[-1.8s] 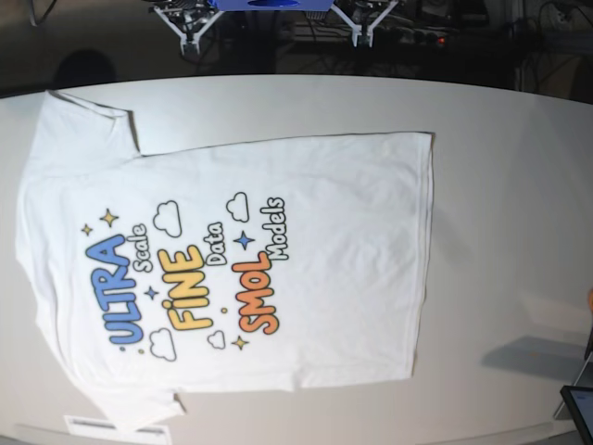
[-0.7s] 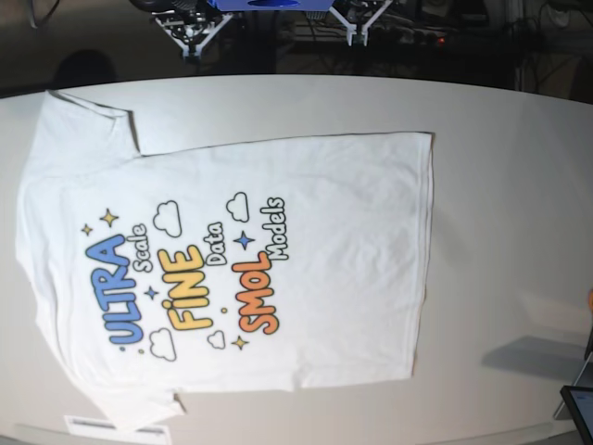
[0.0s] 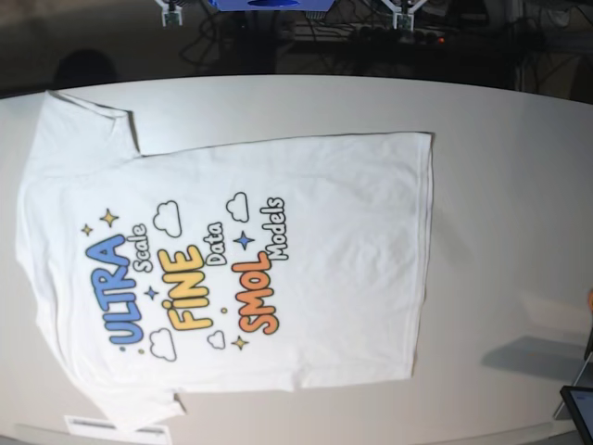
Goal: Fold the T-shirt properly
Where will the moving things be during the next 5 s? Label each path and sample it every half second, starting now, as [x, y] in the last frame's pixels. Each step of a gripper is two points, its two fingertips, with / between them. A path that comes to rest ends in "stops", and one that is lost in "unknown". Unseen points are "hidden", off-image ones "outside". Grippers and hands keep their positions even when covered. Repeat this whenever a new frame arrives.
robot's left gripper: [393, 6]/[393, 6] [434, 15]/[433, 15] [464, 65]/[464, 65] [498, 120]/[497, 120] [486, 133]/[486, 133] [487, 130]/[486, 130] [487, 130]/[487, 130] [486, 130]/[486, 130] [484, 124]/[484, 124] [480, 131]/[454, 132] [455, 128]/[432, 133]
robot's right gripper: outside outside [82, 22]/[82, 22] [63, 103]/[63, 103] [55, 127]/[39, 127] [39, 120]/[13, 112] [49, 122]/[27, 112] [68, 129]/[46, 121] [70, 130]/[56, 125] [66, 124]/[64, 124] [66, 124]/[64, 124]

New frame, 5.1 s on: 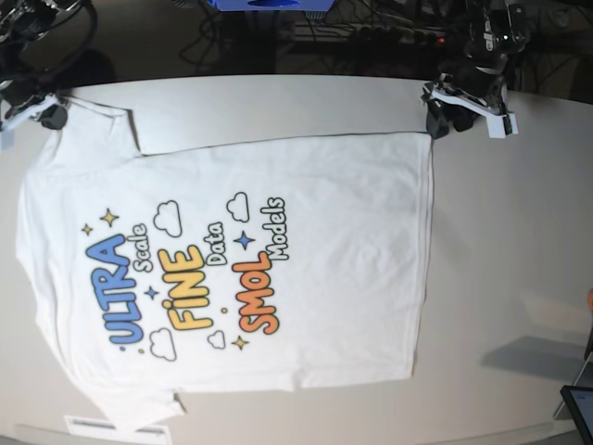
white printed T-shirt: [221, 261] [221, 261] [220, 256] [219, 251] [218, 250] [217, 267] [221, 277] [222, 279] stops
robot's left gripper: [450, 123]/[428, 129] [425, 143]/[403, 148] [407, 145]/[406, 146] [407, 132]/[406, 133] [427, 140]/[426, 140] [428, 188]/[428, 188] [429, 198]/[428, 199] [436, 209]/[435, 210] [433, 241]/[432, 241] [443, 263]/[437, 277] [471, 276]/[460, 291]
robot's right gripper: [66, 124]/[64, 124] [66, 124]/[64, 124] [65, 124]/[64, 123] [44, 116]/[42, 116] [32, 156]/[30, 156] [41, 189]/[39, 189] [49, 212]/[47, 212] [54, 225]/[53, 225] [56, 232]/[54, 233] [78, 263]/[67, 264] [50, 266]/[36, 271]

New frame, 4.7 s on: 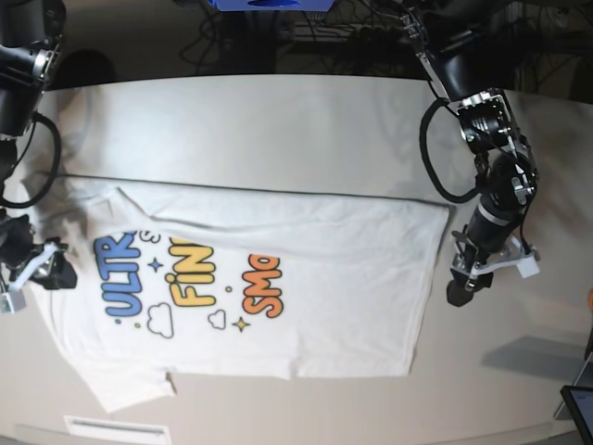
white printed T-shirt: [223, 284] [223, 284] [223, 284] [223, 284] [225, 284] [229, 271] [227, 244] [229, 225] [227, 217] [226, 209] [225, 202]
robot's left gripper: [452, 285]/[446, 302] [452, 258]/[452, 258] [448, 248]/[448, 248] [423, 240]/[423, 240] [425, 225]/[424, 225] [427, 196]/[426, 196] [429, 159]/[429, 159] [429, 144]/[429, 144] [428, 125]/[428, 125] [429, 129]/[429, 129] [449, 134]/[448, 134]
robot's right gripper: [79, 282]/[67, 283] [68, 239]/[65, 240] [78, 231]/[77, 231] [50, 220]/[50, 221] [67, 206]/[67, 206] [66, 192]/[66, 192] [64, 160]/[64, 160] [65, 132]/[65, 132] [61, 126]/[61, 127] [51, 121]/[51, 121] [32, 140]/[31, 140]

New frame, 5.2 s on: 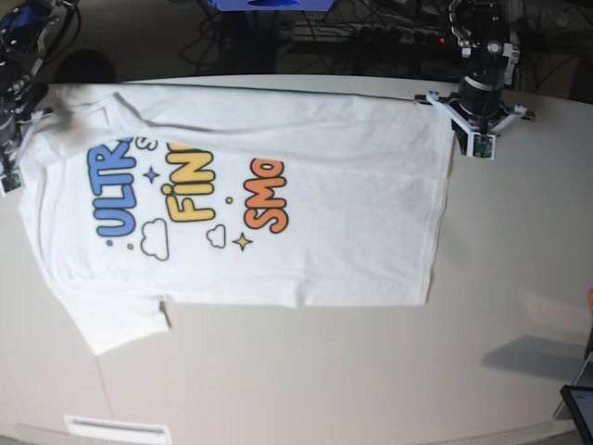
robot's left gripper: [463, 144]/[462, 144] [499, 226]/[497, 225] [512, 235]/[484, 229] [515, 266]/[488, 260] [515, 254]/[488, 248] [517, 254]/[490, 248] [516, 263]/[489, 258] [482, 283]/[450, 286] [449, 301]/[419, 301] [433, 291]/[402, 293] [423, 296]/[393, 300]
robot's right gripper: [8, 157]/[8, 157] [6, 242]/outside [42, 273]/[23, 280] [60, 296]/[27, 305] [77, 284]/[46, 286] [83, 283]/[52, 283] [71, 282]/[67, 282] stops

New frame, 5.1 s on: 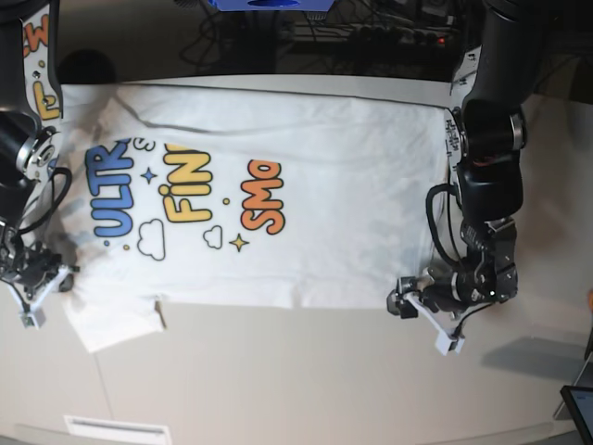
white printed T-shirt: [223, 202] [224, 203] [226, 204] [224, 206] [221, 211] [217, 202] [217, 187] [221, 181] stops
robot's left gripper: [417, 297]/[387, 298] [400, 293]/[398, 293] [408, 293]/[406, 293] [413, 312]/[411, 312] [412, 302]/[410, 301] [410, 278]/[409, 278] [411, 238]/[410, 238] [408, 214]/[407, 213] [406, 207]/[404, 206] stops
robot's right gripper: [71, 280]/[67, 280] [71, 280]/[68, 280] [70, 284]/[67, 284] [70, 302]/[67, 302] [49, 291]/[46, 291] [29, 272]/[26, 272] [26, 244]/[23, 245] [41, 226]/[37, 227] [31, 248]/[1, 254] [84, 285]/[57, 293] [88, 283]/[62, 287]

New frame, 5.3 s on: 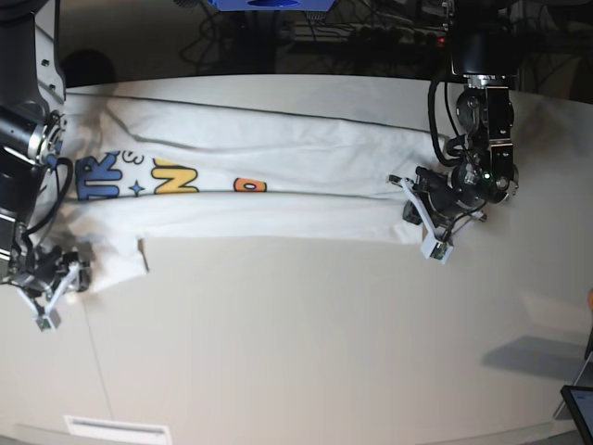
white printed T-shirt: [221, 179] [221, 179] [223, 173] [224, 170] [225, 164] [227, 159] [228, 155] [230, 152] [241, 150] stops
robot's left gripper: [406, 206]/[405, 206] [407, 207]/[405, 206] [409, 207]/[408, 207] [409, 208]/[407, 207] [424, 194]/[422, 193] [427, 182]/[425, 181] [414, 159]/[413, 158] [429, 157]/[428, 156] [451, 174]/[438, 161] [437, 209]/[420, 198] [424, 177]/[424, 177]
robot's right gripper: [88, 282]/[71, 284] [76, 278]/[74, 278] [55, 264]/[54, 264] [35, 244]/[33, 245] [40, 209]/[38, 210] [40, 195]/[38, 196] [63, 172]/[61, 173] [57, 156]/[40, 163] [58, 155]/[31, 166] [56, 187]/[29, 198] [75, 183]/[74, 184]

